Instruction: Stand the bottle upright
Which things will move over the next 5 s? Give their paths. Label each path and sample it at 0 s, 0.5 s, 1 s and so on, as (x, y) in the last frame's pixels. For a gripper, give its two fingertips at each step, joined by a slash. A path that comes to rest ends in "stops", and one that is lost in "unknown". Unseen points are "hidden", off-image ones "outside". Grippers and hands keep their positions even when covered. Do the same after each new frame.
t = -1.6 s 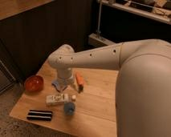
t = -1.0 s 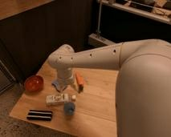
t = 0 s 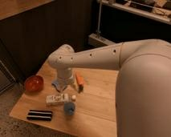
robot's right gripper: (59, 90)/(76, 88) (59, 90)/(76, 88) (59, 90)/(76, 88) (59, 90)/(76, 88) (59, 90)/(76, 88) (59, 90)/(76, 87) (60, 89)/(76, 84) (60, 89)/(76, 83) (65, 83)/(76, 72) (71, 83)/(79, 70) (75, 88)/(81, 74)

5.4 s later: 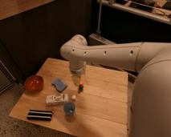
robot's right gripper: (74, 85)/(81, 72) (73, 91)/(78, 78) (72, 89)/(77, 76) (72, 89)/(77, 76) (71, 89)/(76, 75) (72, 91)/(71, 77) (74, 95)/(73, 81) (74, 100)/(73, 85) (75, 100)/(74, 86) (74, 101)/(72, 88) (74, 102)/(73, 89)

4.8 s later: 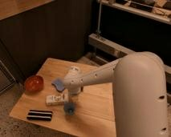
clear bottle with white label: (60, 99) (60, 99) (60, 99) (60, 99) (60, 99) (60, 99) (60, 99) (59, 98) (58, 98) (56, 98) (55, 98)
robot's right gripper: (74, 102)/(72, 88) (74, 102)/(73, 90) (74, 103)/(72, 90) (74, 103)/(72, 91) (74, 102)/(72, 90) (73, 100)/(73, 93) (73, 100)/(72, 92) (73, 99)/(72, 92) (72, 98)/(71, 91) (70, 97)/(69, 89) (69, 96)/(67, 88)

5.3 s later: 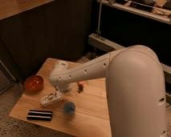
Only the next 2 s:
clear bottle with white label: (54, 98) (52, 98) (50, 98) (49, 99) (48, 100)
robot's right gripper: (67, 96)/(65, 88) (65, 95)/(63, 87) (63, 94)/(61, 86) (60, 94)/(57, 86) (58, 94)/(54, 86)

